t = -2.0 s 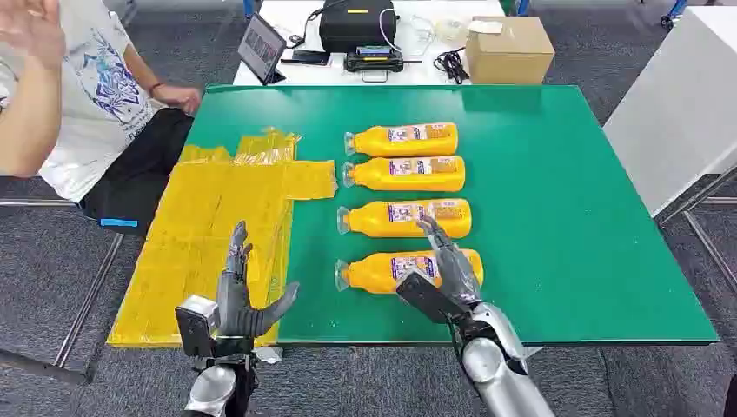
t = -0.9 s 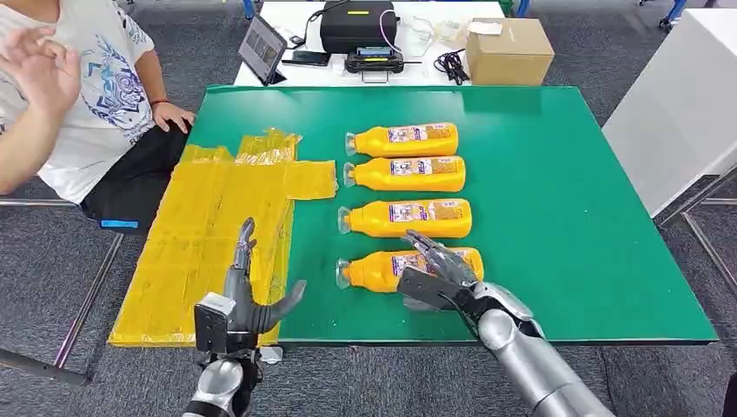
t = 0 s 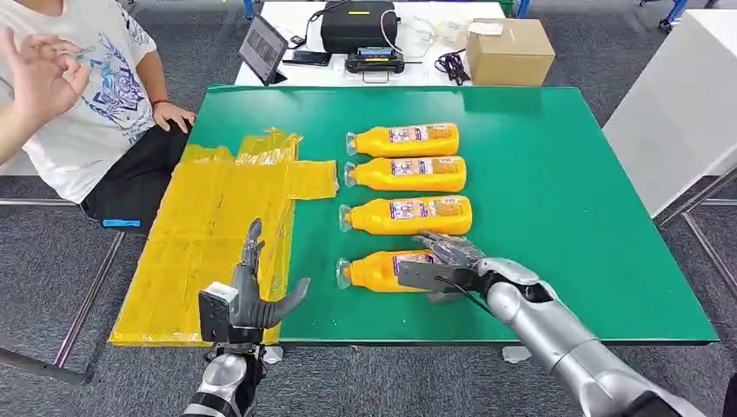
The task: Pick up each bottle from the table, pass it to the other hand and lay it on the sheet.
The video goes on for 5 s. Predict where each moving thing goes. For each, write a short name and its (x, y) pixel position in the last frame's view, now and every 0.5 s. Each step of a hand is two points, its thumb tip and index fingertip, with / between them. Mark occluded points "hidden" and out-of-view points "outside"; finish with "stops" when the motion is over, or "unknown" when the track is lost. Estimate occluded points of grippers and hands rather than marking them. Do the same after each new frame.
orange detergent bottle: (412, 271) (424, 273) (428, 273) (413, 253) (400, 216) (417, 206) (386, 235) (341, 271) (312, 287) (300, 296) (291, 297)
left robot hand: (307, 279)/(258, 219) (312, 282)/(265, 222) (311, 282)/(264, 223) (307, 284)/(257, 226) (283, 283)/(222, 229) (272, 279)/(209, 227) (290, 288)/(237, 232) (313, 301)/(275, 238) (312, 300)/(269, 247) (308, 297)/(272, 239) (309, 301)/(281, 240)
right robot hand: (430, 298)/(415, 236) (458, 306)/(443, 249) (466, 302)/(454, 251) (447, 290)/(442, 237) (414, 265)/(440, 208) (421, 261)/(458, 205) (390, 291)/(424, 236) (347, 328)/(376, 273) (328, 342)/(350, 286) (320, 344)/(336, 286) (314, 344)/(327, 284)
human hand on the left: (81, 65)/(76, 50) (89, 70)/(83, 58) (94, 79)/(89, 73) (100, 89)/(95, 79) (100, 91)/(95, 80) (97, 90)/(96, 81) (97, 92)/(100, 85) (98, 94)/(104, 90) (127, 151)/(134, 156) (135, 165)/(143, 173) (135, 162)/(143, 170)

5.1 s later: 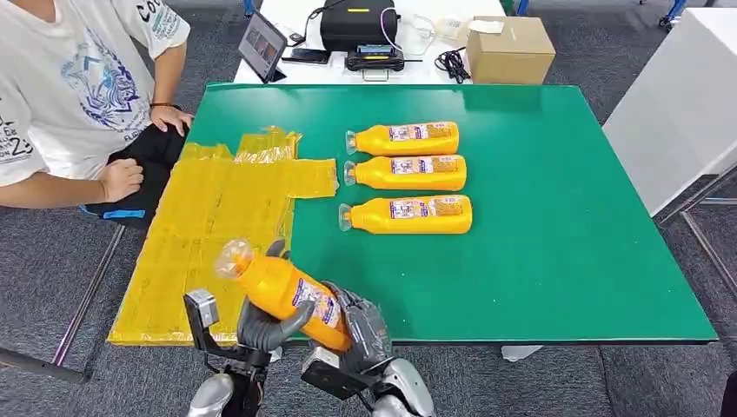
orange detergent bottle: (289, 297) (283, 297) (278, 298) (282, 295) (277, 286) (239, 245) (218, 222) (203, 205) (206, 229) (207, 235) (209, 239)
orange detergent bottle: (409, 215) (409, 215) (409, 215) (409, 215) (409, 215) (409, 215) (409, 215) (409, 215) (409, 215) (413, 225) (428, 264)
left robot hand: (310, 302)/(282, 241) (295, 308)/(293, 250) (290, 309)/(282, 262) (299, 305)/(290, 259) (293, 294)/(280, 250) (267, 249)/(219, 229) (250, 234)/(217, 206) (236, 228)/(233, 182) (243, 248)/(236, 206) (247, 252)/(234, 209) (249, 258)/(237, 213)
right robot hand: (313, 344)/(325, 283) (309, 344)/(316, 278) (305, 344)/(309, 279) (308, 344)/(318, 271) (303, 337)/(325, 256) (354, 324)/(371, 230) (372, 313)/(380, 215) (379, 302)/(377, 203) (369, 303)/(363, 204) (369, 301)/(360, 206) (373, 297)/(362, 207)
human hand on the left: (135, 161)/(143, 169) (136, 160)/(145, 168) (132, 169)/(140, 177) (137, 162)/(146, 170) (136, 166)/(145, 173) (126, 172)/(135, 179) (124, 170)/(133, 177) (126, 166)/(134, 174) (167, 134)/(180, 136) (352, 243)/(389, 220) (363, 268)/(407, 251)

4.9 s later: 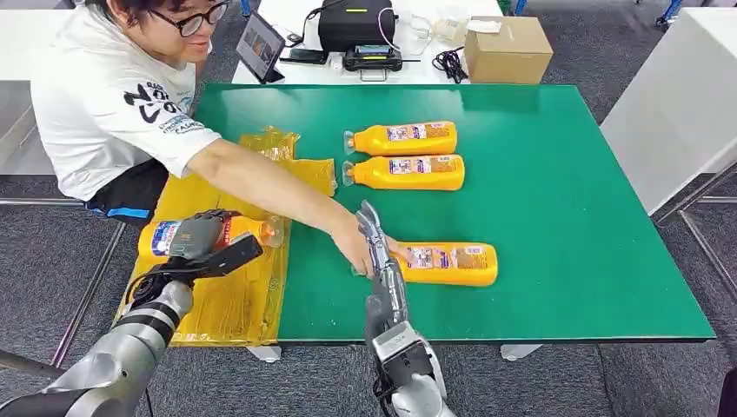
orange detergent bottle: (208, 237) (213, 244) (215, 247) (215, 247) (215, 247) (215, 247) (216, 198) (221, 146) (227, 142) stops
orange detergent bottle: (428, 263) (426, 271) (426, 273) (426, 273) (426, 273) (425, 272) (425, 271) (425, 267) (424, 262) (416, 252) (428, 207)
left robot hand: (249, 256)/(236, 213) (250, 267)/(242, 210) (257, 249)/(251, 204) (230, 220)/(194, 175) (203, 211)/(129, 167) (246, 240)/(181, 187) (269, 254)/(212, 198) (279, 256)/(226, 200) (288, 256)/(235, 201) (295, 259)/(243, 203) (283, 262)/(233, 212)
right robot hand: (372, 298)/(360, 207) (375, 293)/(366, 207) (371, 289)/(365, 211) (356, 287)/(369, 214) (358, 288)/(384, 221) (397, 290)/(415, 230) (426, 294)/(434, 233) (447, 295)/(445, 233) (459, 289)/(451, 236) (452, 288)/(450, 237) (442, 259)/(474, 206)
human hand on the left: (364, 273)/(409, 256) (360, 246)/(397, 230) (219, 115)/(228, 108) (129, 144)/(130, 153) (128, 160)/(124, 172) (158, 195)/(154, 211) (168, 172)/(165, 189) (164, 132)/(164, 149) (161, 135)/(163, 150) (164, 165)/(171, 171) (161, 164)/(169, 170)
human hand on the right: outside (184, 120)/(193, 124) (175, 129)/(188, 133) (168, 127)/(183, 131) (166, 127)/(182, 131) (165, 128)/(181, 132) (166, 128)/(182, 132) (167, 128)/(183, 130) (166, 127)/(182, 127) (163, 123)/(178, 126) (149, 106)/(160, 116)

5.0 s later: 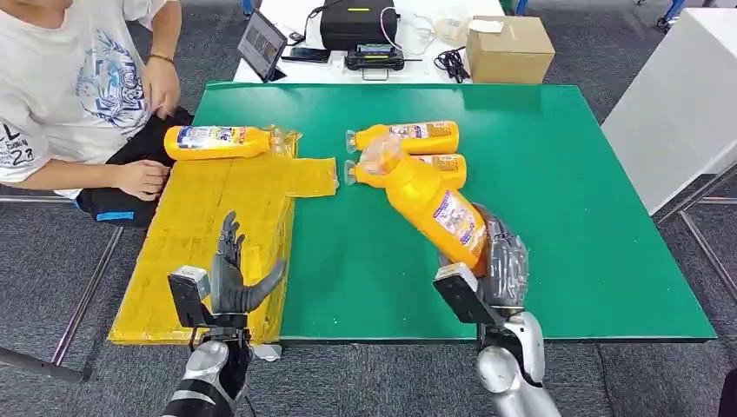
orange detergent bottle: (428, 207) (396, 238) (335, 264) (321, 264) (296, 289) (294, 291) (287, 282) (263, 256) (234, 210) (203, 230) (207, 247)
orange detergent bottle: (408, 173) (408, 173) (427, 240) (433, 260) stops
left robot hand: (283, 262)/(233, 212) (316, 273)/(284, 208) (347, 299)/(305, 244) (339, 303)/(299, 244) (328, 306)/(305, 236) (324, 304)/(316, 257) (320, 295)/(305, 252) (298, 264)/(272, 222) (261, 227)/(235, 180) (235, 251)/(226, 205) (239, 268)/(233, 221)
right robot hand: (442, 259)/(474, 206) (408, 287)/(439, 234) (363, 316)/(381, 256) (349, 320)/(371, 264) (324, 335)/(327, 278) (321, 336)/(321, 275) (322, 330)/(325, 260) (342, 307)/(337, 227) (378, 309)/(342, 213) (387, 294)/(395, 184) (357, 294)/(394, 188)
human hand on the right: (149, 106)/(160, 116) (333, 180)/(371, 177) (367, 248)/(400, 237) (370, 262)/(403, 258) (334, 249)/(368, 251) (139, 77)/(149, 78) (218, 35)/(228, 21) (242, 29)/(249, 18) (243, 29)/(250, 18) (240, 35)/(247, 27) (230, 49)/(238, 42)

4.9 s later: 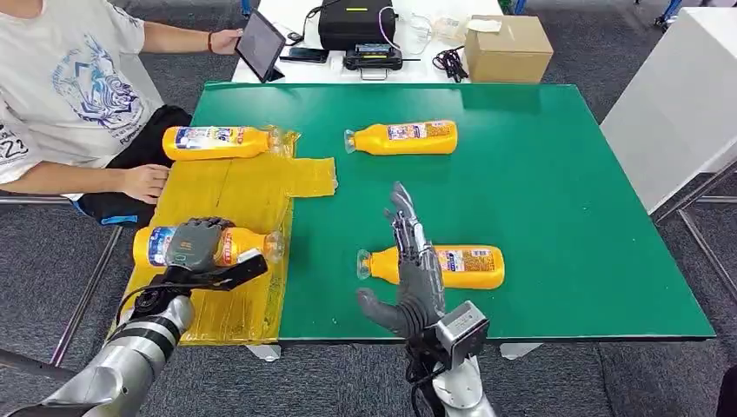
orange detergent bottle: (206, 248) (212, 246) (214, 245) (214, 245) (214, 245) (215, 244) (218, 174) (222, 167) stops
left robot hand: (236, 268)/(231, 222) (250, 266)/(239, 215) (236, 251)/(220, 203) (204, 227)/(184, 189) (172, 203)/(147, 174) (197, 218)/(136, 182) (217, 223)/(153, 184) (235, 222)/(182, 182) (240, 226)/(189, 186) (246, 229)/(196, 190) (248, 233)/(200, 194)
right robot hand: (359, 294)/(396, 187) (346, 293)/(388, 195) (342, 290)/(383, 200) (345, 287)/(381, 204) (348, 283)/(379, 207) (397, 274)/(413, 210) (428, 286)/(425, 221) (431, 289)/(420, 228) (435, 286)/(424, 230) stops
human hand on the left: (162, 166)/(169, 174) (161, 162)/(167, 171) (158, 163)/(164, 172) (154, 167)/(162, 177) (150, 172)/(160, 182) (174, 207)/(172, 227) (174, 151)/(187, 172) (146, 141)/(158, 165) (152, 155)/(160, 177) (157, 170)/(161, 189) (160, 179)/(162, 196)
human hand on the right: (238, 37)/(245, 30) (196, 98)/(209, 91) (177, 124)/(193, 119) (173, 128)/(190, 124) (168, 131)/(188, 130) stops

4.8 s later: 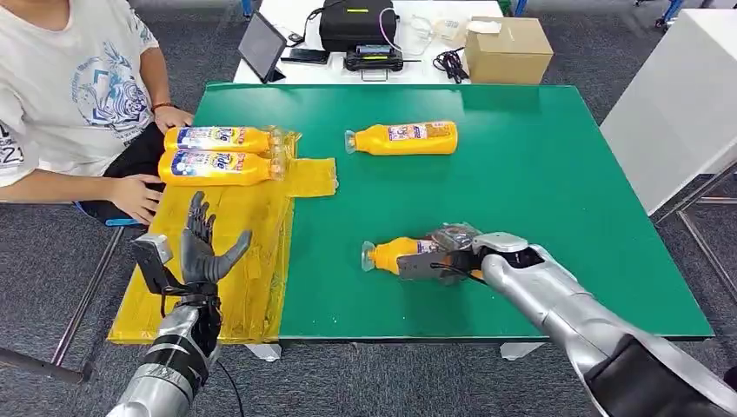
orange detergent bottle: (433, 259) (422, 255) (437, 209) (423, 213) (401, 232) (356, 251) (319, 264) (303, 272) (297, 277) (295, 279) (288, 268)
left robot hand: (249, 232)/(200, 192) (248, 235)/(199, 195) (247, 240)/(197, 201) (275, 258)/(238, 208) (311, 279)/(290, 215) (331, 291)/(310, 225) (333, 294)/(313, 226) (327, 294)/(313, 223) (322, 295)/(310, 231) (319, 297)/(311, 244) (314, 286)/(306, 234)
right robot hand: (441, 281)/(431, 234) (427, 284)/(420, 234) (433, 242)/(457, 184) (416, 247)/(449, 194) (392, 266)/(428, 222) (357, 291)/(381, 238) (331, 307)/(343, 245) (316, 314)/(328, 256) (310, 318)/(322, 262) (310, 319)/(322, 262) (304, 311)/(332, 242)

